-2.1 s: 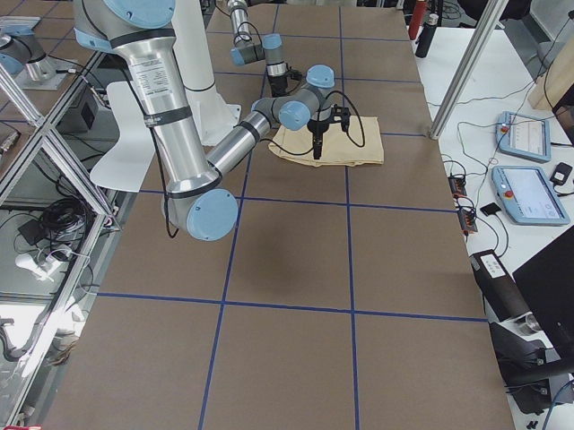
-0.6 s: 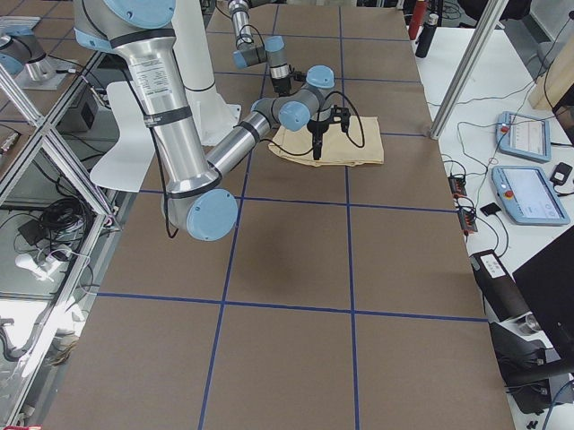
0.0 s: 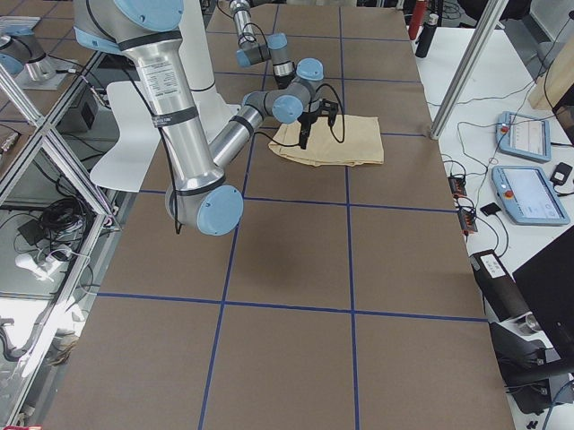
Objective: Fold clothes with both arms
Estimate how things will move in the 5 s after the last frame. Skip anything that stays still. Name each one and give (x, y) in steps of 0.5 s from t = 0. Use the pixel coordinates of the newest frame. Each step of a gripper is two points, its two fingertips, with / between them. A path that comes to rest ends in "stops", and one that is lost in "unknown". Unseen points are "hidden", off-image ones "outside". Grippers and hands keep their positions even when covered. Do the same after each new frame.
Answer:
pale yellow garment: (330, 140) (330, 140) (330, 140) (330, 140) (330, 140) (330, 140) (331, 140) (330, 140) (324, 139) (318, 138) (318, 137)
robot's left gripper: (293, 117)/(293, 117) (294, 117)/(294, 117) (294, 116)/(295, 116) (296, 115)/(296, 115) (296, 115)/(296, 115) (296, 115)/(296, 115) (296, 115)/(296, 115) (296, 114)/(296, 115) (293, 112)/(293, 112) (274, 112)/(274, 112) (265, 109)/(265, 109)
robot's right gripper: (308, 131)/(304, 149) (297, 128)/(286, 142) (290, 136)/(277, 148) (289, 141)/(275, 152) (286, 143)/(273, 154) (284, 146)/(275, 153) (280, 149)/(279, 149) (282, 145)/(282, 146) (279, 144)/(279, 144) (269, 144)/(269, 144) (265, 141)/(265, 141)

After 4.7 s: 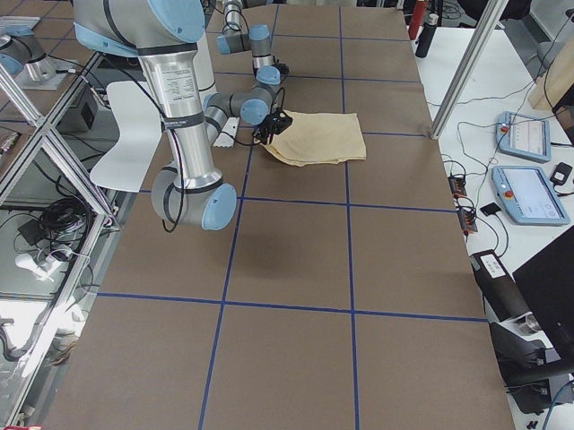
pale yellow garment: (316, 138) (320, 136) (325, 135) (329, 134) (333, 134) stops
robot's left gripper: (269, 112)/(269, 112) (266, 105)/(266, 105) (292, 94)/(292, 94) (327, 95)/(328, 95) (343, 100)/(343, 100) (347, 106)/(347, 106) (350, 107)/(350, 107) (350, 104)/(354, 105) (347, 93)/(356, 96) (344, 82)/(352, 85) (344, 78)/(351, 81)
robot's right gripper: (264, 143)/(264, 143) (273, 139)/(273, 139) (301, 133)/(300, 133) (331, 131)/(331, 131) (351, 135)/(351, 135) (355, 135)/(355, 136) (355, 139)/(355, 139) (357, 139)/(355, 141) (358, 122)/(347, 134) (339, 115)/(332, 130) (332, 124)/(331, 137)

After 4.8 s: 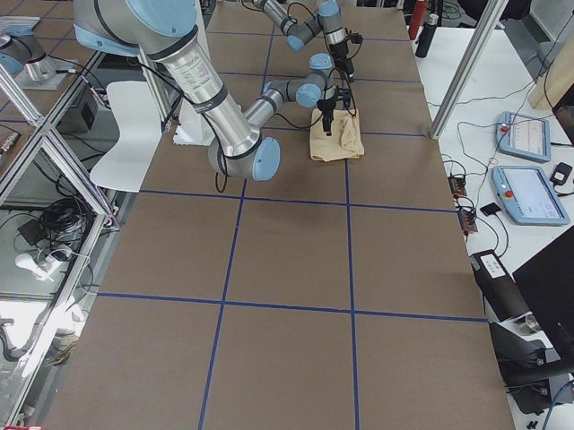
robot's left gripper: (344, 80)/(351, 83) (345, 76)/(351, 79) (345, 76)/(352, 79) (346, 75)/(353, 78) (346, 62)/(351, 66) (348, 34)/(350, 40) (356, 1)/(354, 10) outside outside/(346, 1) outside outside
robot's right gripper: (331, 121)/(329, 135) (337, 126)/(336, 139) (356, 121)/(356, 135) (369, 118)/(369, 133) (370, 117)/(369, 133) (365, 147)/(368, 163) (352, 195)/(358, 217) (346, 238)/(356, 265) (333, 263)/(340, 292) (325, 284)/(332, 313) (317, 278)/(322, 308)

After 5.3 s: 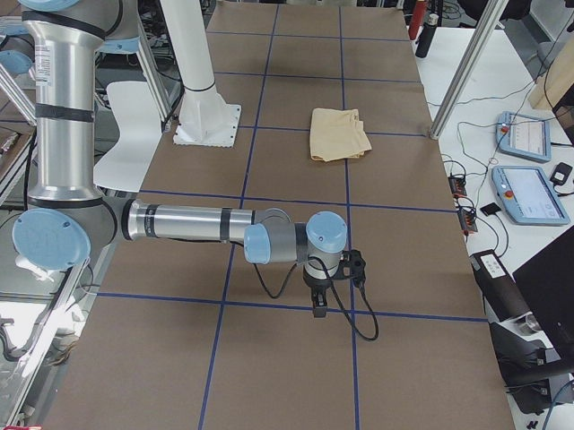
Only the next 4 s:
robot's right gripper: (313, 280)/(316, 311) (310, 287)/(311, 319) (311, 280)/(310, 314) (309, 272)/(307, 305) stops

